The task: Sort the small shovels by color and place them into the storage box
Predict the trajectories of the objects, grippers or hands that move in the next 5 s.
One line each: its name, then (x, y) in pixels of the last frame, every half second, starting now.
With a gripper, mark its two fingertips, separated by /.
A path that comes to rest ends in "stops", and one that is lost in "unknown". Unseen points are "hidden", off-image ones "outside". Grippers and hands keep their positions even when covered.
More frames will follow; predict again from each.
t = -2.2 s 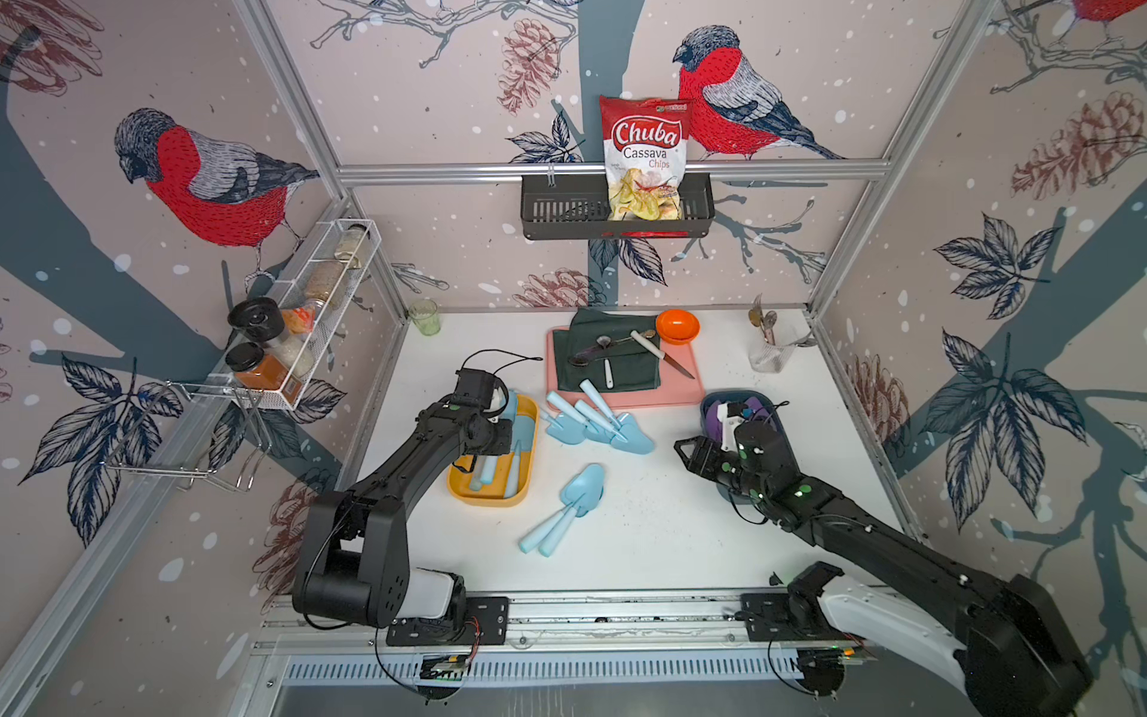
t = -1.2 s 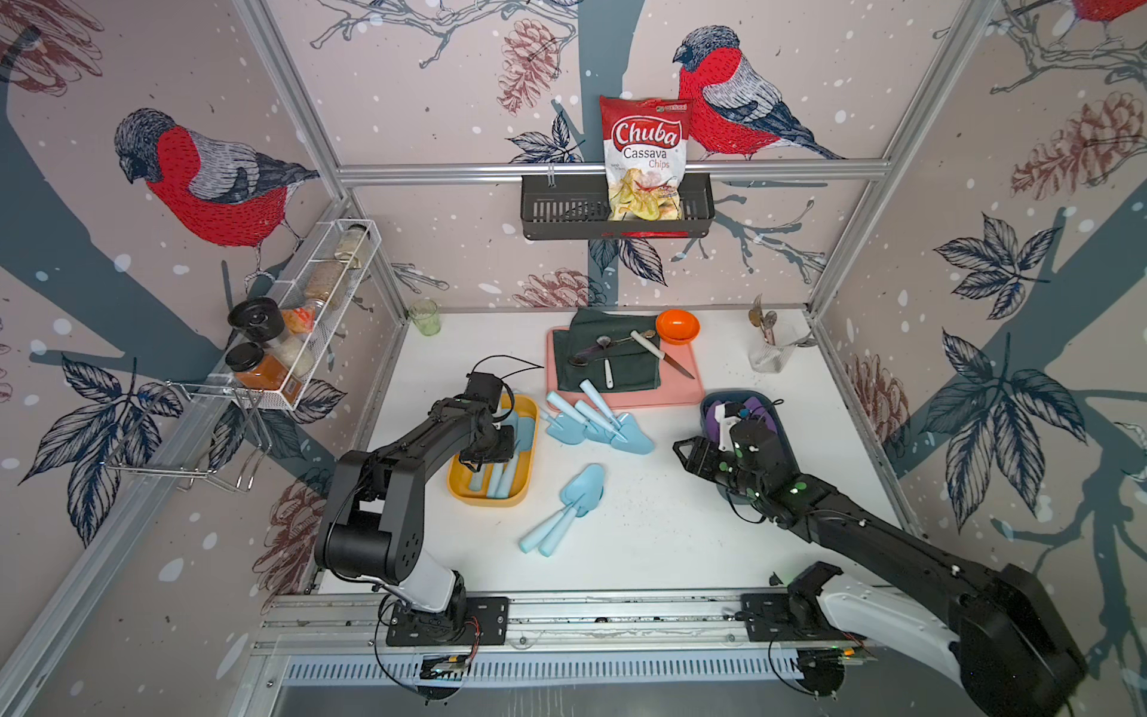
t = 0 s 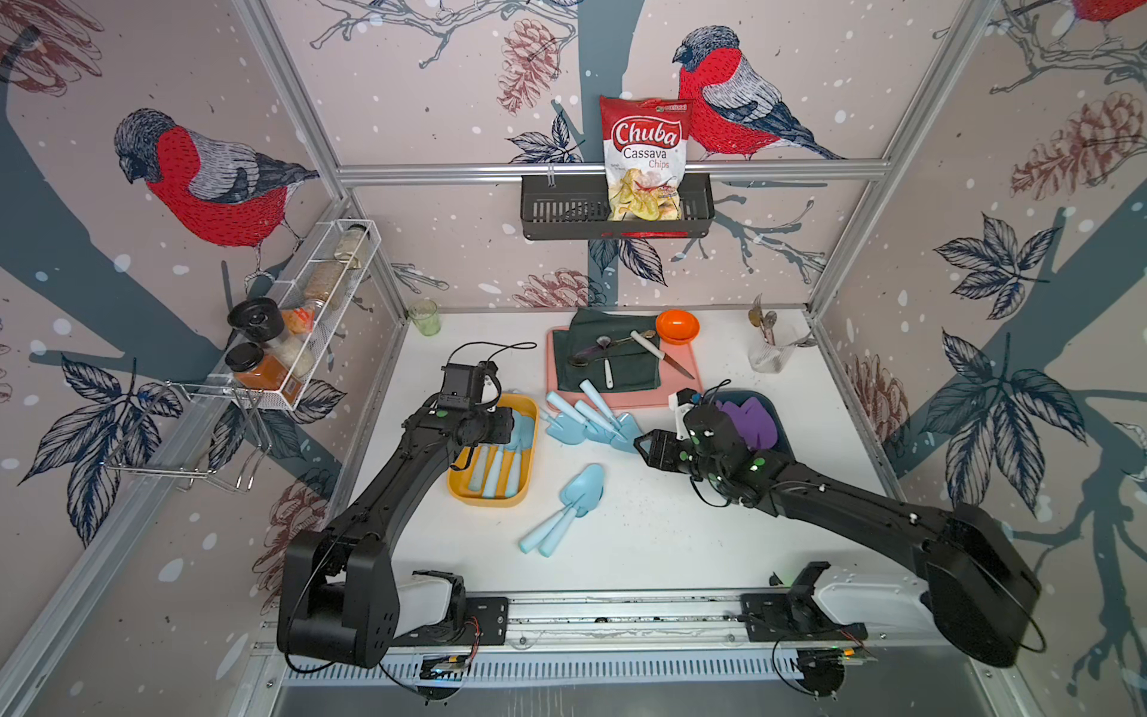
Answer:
light blue pointed shovel: (568, 504) (567, 505) (566, 508) (578, 494) (597, 460) (601, 443) (585, 430) (560, 415) (516, 426) (507, 443) (511, 444)
robot's left gripper: (491, 422)/(513, 423) (502, 424)/(525, 431) (501, 423)/(525, 431) (505, 423)/(528, 431) (562, 423)/(577, 440) (589, 440)/(600, 456) (598, 445)/(600, 448) (552, 423)/(559, 427) (503, 434)/(511, 435) (504, 446)/(512, 447) (498, 451)/(509, 451)
robot's right gripper: (636, 443)/(656, 446) (593, 462)/(610, 462) (591, 468)/(599, 468) (594, 455)/(595, 455) (631, 409)/(632, 409) (626, 401)/(627, 401) (622, 397)/(623, 397) (631, 402)/(649, 404) (635, 410)/(652, 412) stops

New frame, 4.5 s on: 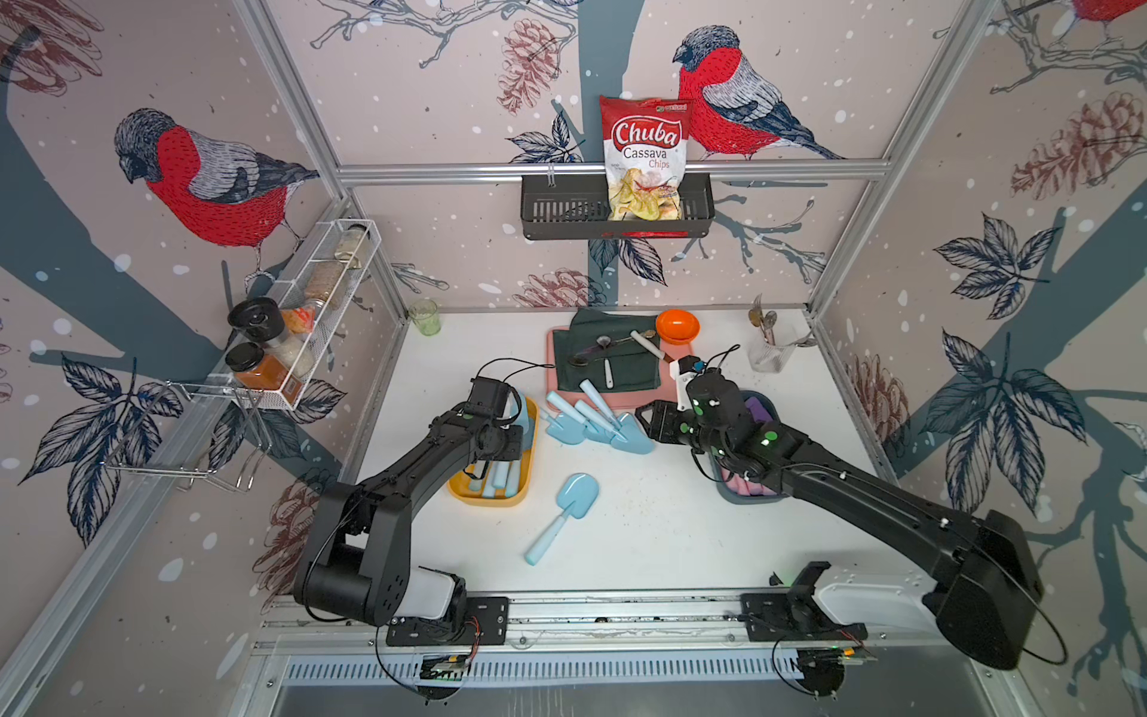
light blue square shovel: (565, 514) (565, 514) (565, 514) (565, 514) (565, 514) (565, 514) (565, 514) (572, 491) (596, 453) (601, 441) (595, 435)
robot's left gripper: (504, 446)/(512, 446) (499, 451)/(510, 451) (499, 450)/(508, 450) (505, 429)/(523, 432) (531, 427)/(549, 435) (529, 433)/(547, 440) (528, 434)/(546, 441) (533, 432)/(550, 441) (577, 438)/(589, 454) (590, 442)/(599, 456) (597, 448)/(599, 451)
robot's right gripper: (636, 412)/(654, 414) (638, 412)/(656, 414) (638, 412)/(656, 415) (635, 414)/(654, 417) (616, 444)/(633, 446) (594, 488)/(608, 490) (586, 486)/(595, 488) (596, 464)/(597, 465) (630, 420)/(631, 421) stops

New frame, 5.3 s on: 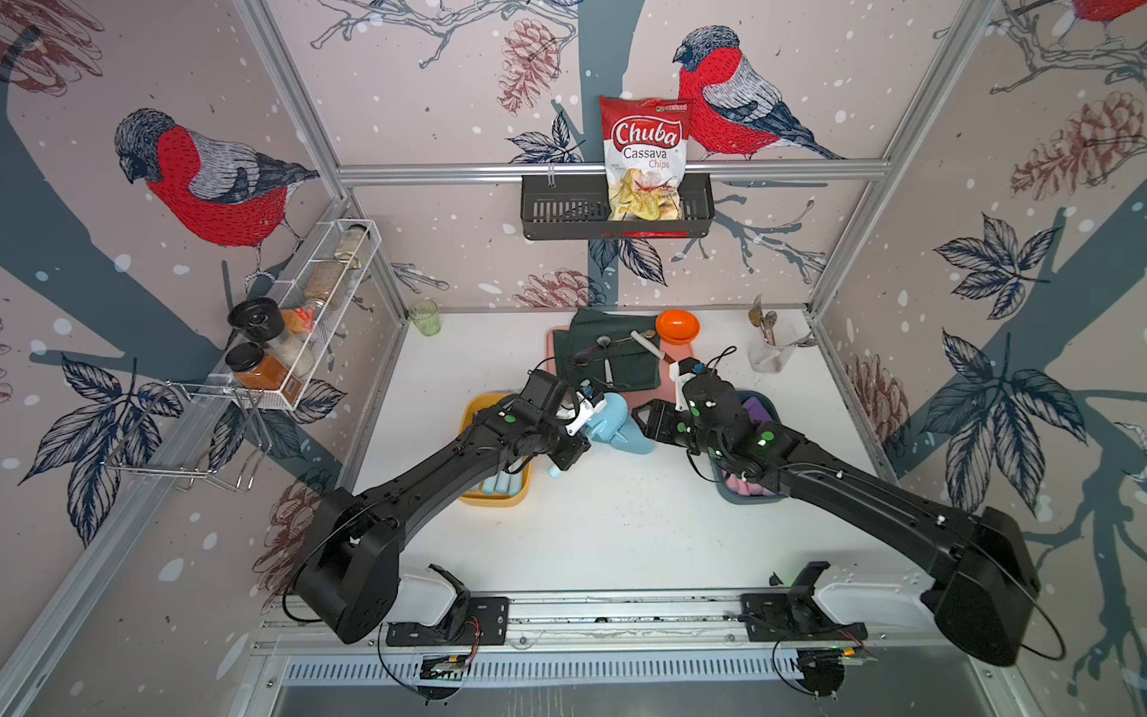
light blue square shovel: (591, 430) (516, 426) (492, 437) (491, 444) stops
robot's left gripper: (582, 440)/(587, 445) (499, 437)/(506, 440) (485, 445)/(492, 447) (485, 445)/(495, 447) (483, 447)/(488, 448) (479, 415)/(495, 416) (495, 417)/(510, 420) (517, 422)/(527, 438) (546, 391)/(541, 417) (565, 389)/(555, 411) (565, 400)/(558, 416)
robot's right gripper: (633, 412)/(651, 417) (646, 422)/(665, 427) (644, 426)/(663, 431) (647, 429)/(666, 434) (647, 430)/(666, 435) (645, 430)/(664, 435) (626, 433)/(646, 435) (617, 434)/(636, 434) (625, 438)/(645, 438) (637, 445)/(657, 445) (642, 447)/(662, 447)

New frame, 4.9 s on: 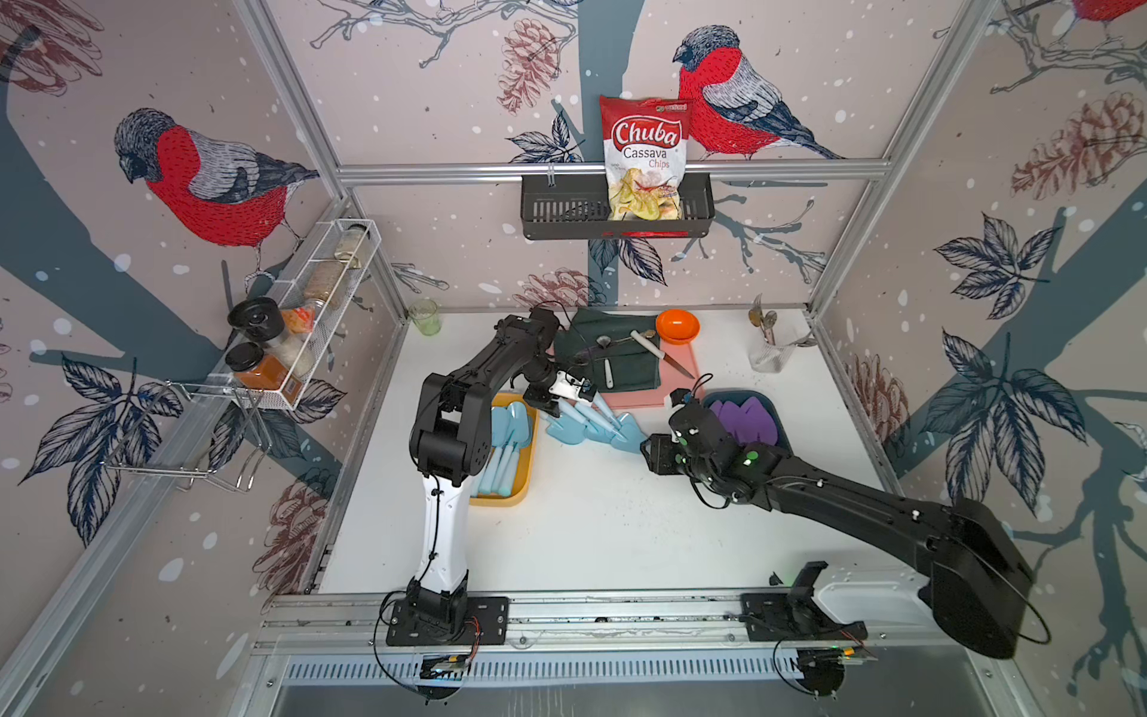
light blue square shovel: (584, 419) (584, 421) (584, 432) (591, 421) (590, 418) (588, 418) (585, 418) (573, 421) (568, 420) (567, 419) (543, 412)
light blue shovel: (613, 414) (617, 418) (652, 419) (660, 421) (660, 421) (660, 421) (660, 421) hidden hidden hidden (660, 421)
robot's left gripper: (566, 397)/(557, 416) (563, 403)/(558, 412) (555, 411)/(549, 421) (552, 418)/(553, 430) (551, 420)/(554, 432) (551, 421)/(554, 433) (550, 420)/(552, 433) (561, 415)/(565, 438) (562, 423)/(567, 443) (563, 424)/(565, 428) (530, 417)/(536, 423)
robot's right gripper: (641, 447)/(661, 447) (646, 445)/(666, 445) (649, 445)/(668, 446) (663, 434)/(680, 438) (646, 411)/(657, 417) (622, 403)/(631, 409) (614, 403)/(615, 404) (600, 408)/(602, 408) (597, 403)/(599, 403) (593, 404)/(595, 404) (609, 406)/(631, 405)

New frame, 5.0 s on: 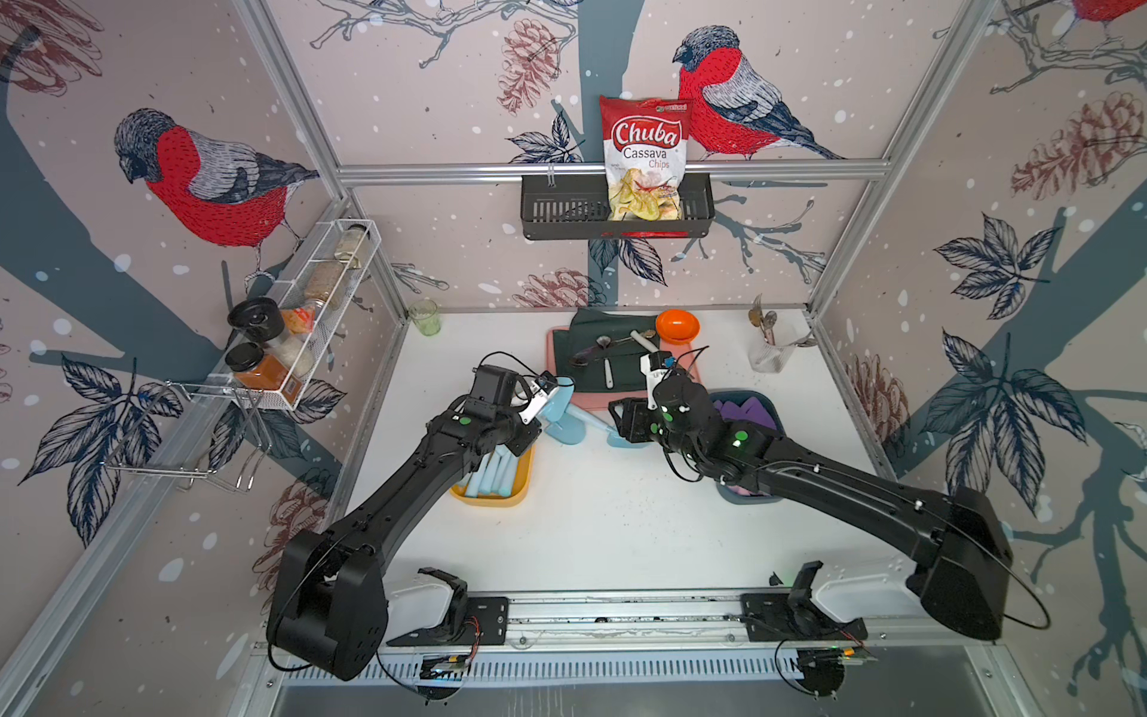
light blue square shovel: (543, 412) (500, 434) (502, 443) stops
robot's left gripper: (530, 417)/(536, 423) (482, 433)/(490, 435) (480, 443)/(493, 445) (484, 446)/(496, 448) (477, 436)/(494, 439) (527, 431)/(539, 450) (578, 406)/(572, 427) (605, 416)/(597, 432) stops
robot's right gripper: (609, 406)/(631, 405) (619, 411)/(640, 412) (620, 413)/(640, 413) (620, 413)/(641, 414) (625, 413)/(646, 414) (642, 417)/(661, 419) (657, 426)/(676, 429) (668, 446)/(686, 448) stops

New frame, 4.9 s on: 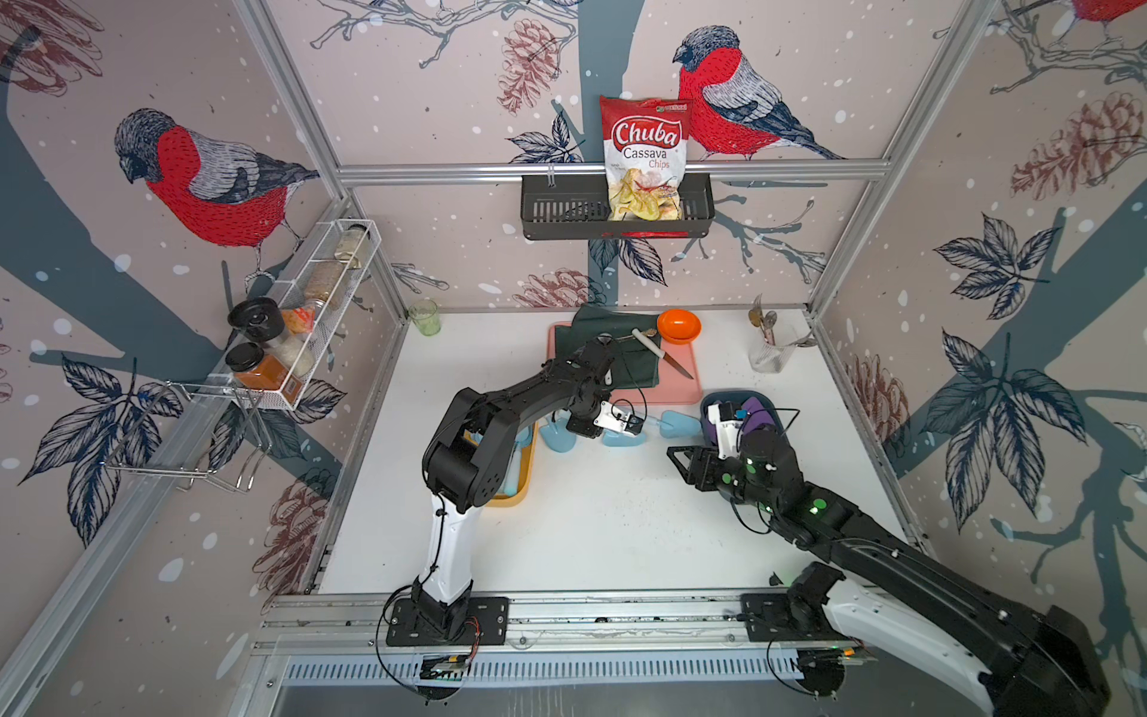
light blue shovel: (606, 430) (577, 409) (507, 434) (507, 443) stops
robot's left gripper: (602, 425)/(600, 431) (571, 409)/(575, 415) (504, 435)/(511, 436) (499, 437)/(511, 437) (500, 446)/(510, 445) (497, 450)/(506, 449) (484, 429)/(505, 429) stops
robot's right gripper: (669, 451)/(685, 451) (667, 451)/(683, 451) (651, 446)/(667, 447) (638, 450)/(654, 449) (636, 452)/(652, 451) (634, 451)/(650, 450) (622, 447)/(638, 448) (571, 430)/(586, 430) (559, 439)/(572, 438) (560, 437)/(566, 436) (568, 436)/(570, 436)

